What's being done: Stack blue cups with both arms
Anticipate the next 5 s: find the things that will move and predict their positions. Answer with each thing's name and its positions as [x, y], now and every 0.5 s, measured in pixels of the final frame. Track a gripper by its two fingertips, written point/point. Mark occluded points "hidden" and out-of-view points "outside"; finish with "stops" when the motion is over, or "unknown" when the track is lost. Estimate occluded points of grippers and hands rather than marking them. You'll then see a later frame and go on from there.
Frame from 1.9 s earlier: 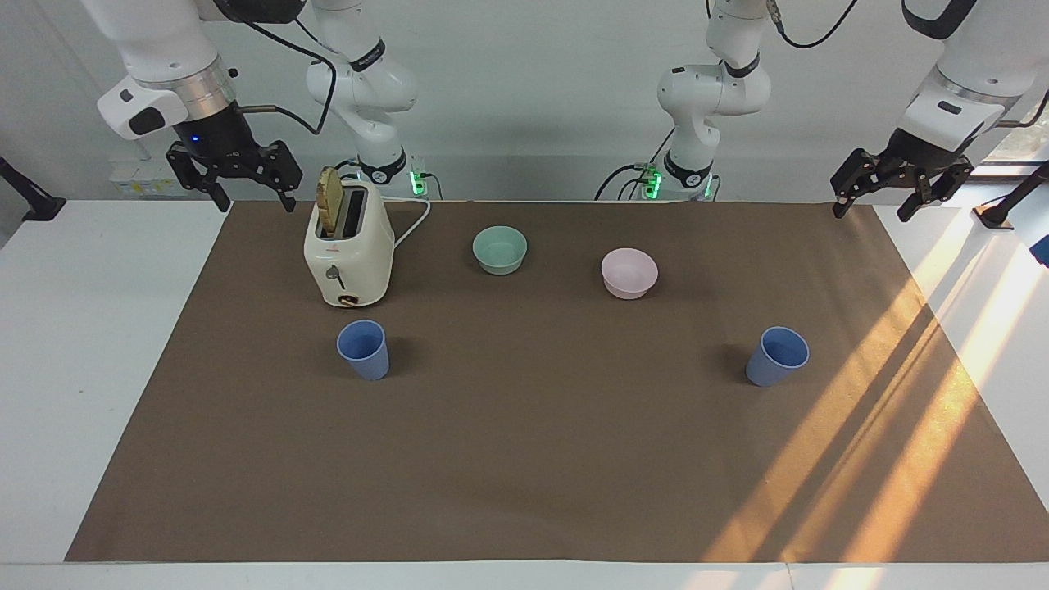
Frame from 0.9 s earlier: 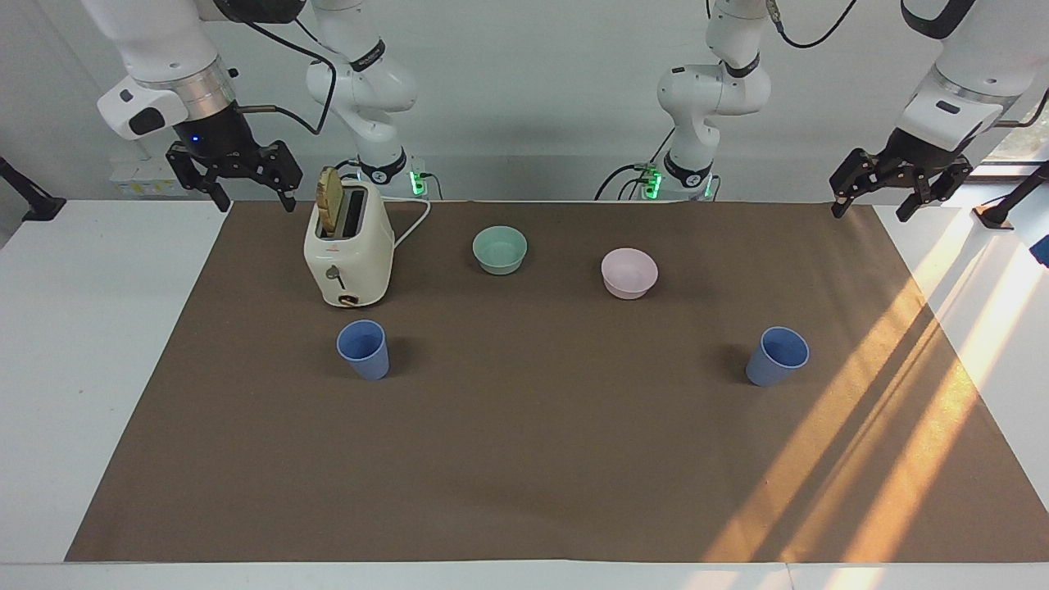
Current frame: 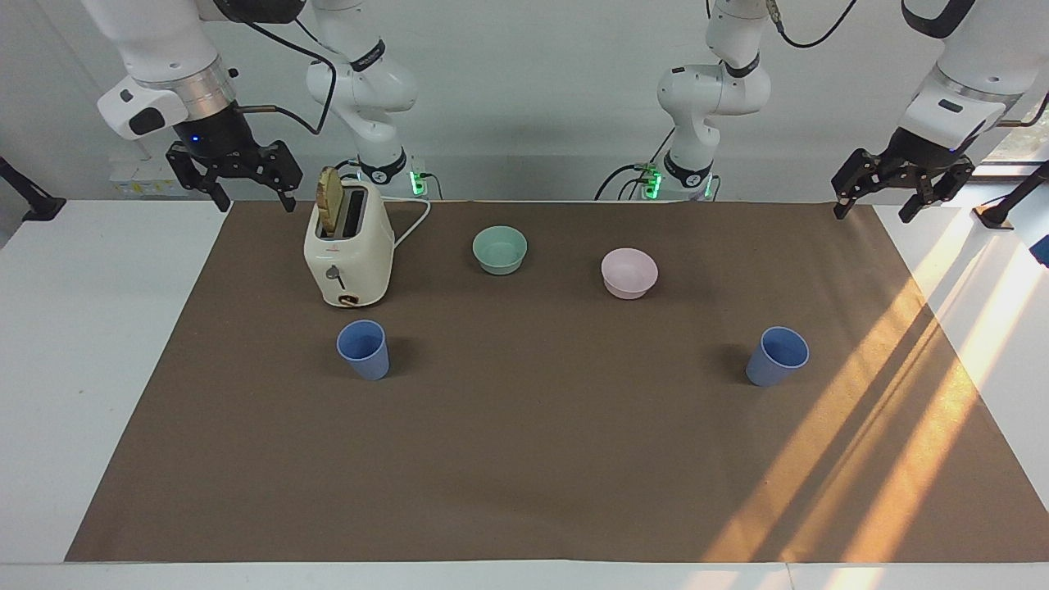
blue cup: [777, 356] [777, 356] [777, 356] [777, 356] [777, 356] [739, 345] [638, 334] [566, 322] [557, 333] stops
robot's left gripper: [842, 215]/[904, 217] [841, 263]/[902, 265] [821, 312]/[876, 317] [787, 356]/[836, 361] [788, 365]/[805, 366] [781, 351]/[783, 351] [649, 341]/[651, 342] [577, 328]/[579, 328] [570, 329]/[588, 332] [596, 309]/[643, 316] [739, 284]/[793, 291]
robot's right gripper: [228, 208]/[289, 208] [228, 208]/[289, 208] [228, 208]/[289, 208] [228, 208]/[289, 208] [228, 208]/[289, 208] [227, 208]/[288, 208] [225, 210]/[285, 211] [243, 265]/[300, 265] [297, 332]/[347, 333] [319, 344]/[365, 345] [340, 348]/[350, 348]

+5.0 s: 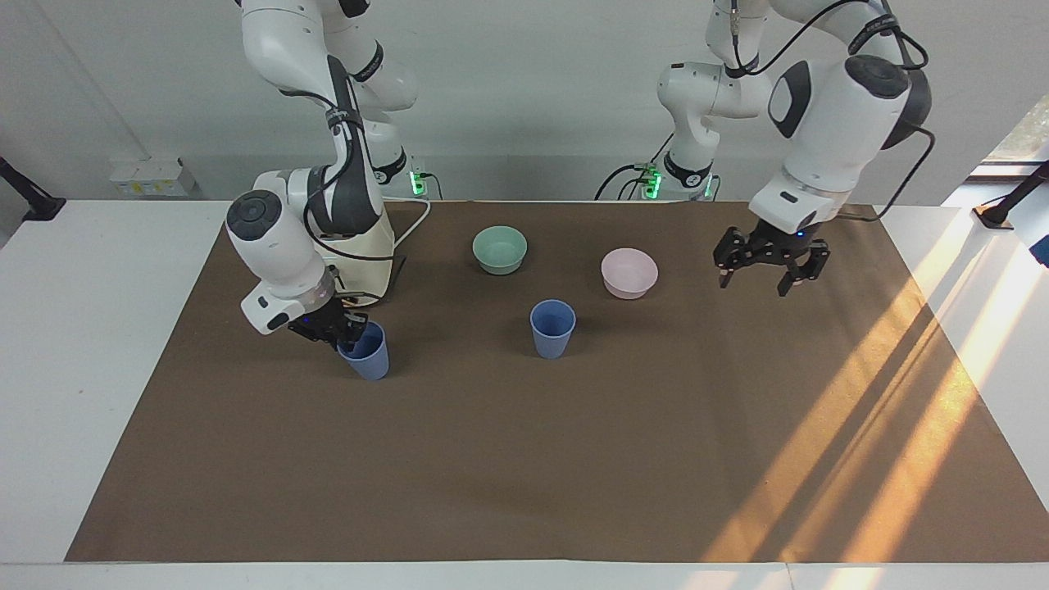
blue cup: [364, 349] [374, 335] [471, 296] [523, 289] [554, 287] [554, 294] [556, 300] [554, 313] [554, 323] stops
robot's left gripper: [728, 285]/[782, 292] [819, 254]/[879, 259] [834, 255]/[894, 259] [833, 243]/[895, 248] [833, 242]/[894, 246] [832, 242]/[894, 246] [834, 241]/[895, 245] [834, 238]/[896, 243] [829, 238]/[890, 243] [832, 228]/[894, 233] [832, 226]/[894, 231]
robot's right gripper: [338, 348]/[351, 348] [351, 333]/[353, 333] [450, 287]/[452, 287] [534, 261]/[536, 261] [529, 286]/[532, 286] [529, 287]/[532, 287] [533, 292]/[535, 292] [521, 292]/[546, 292] [477, 276]/[530, 277] [324, 215]/[385, 215] [232, 214]/[294, 214]

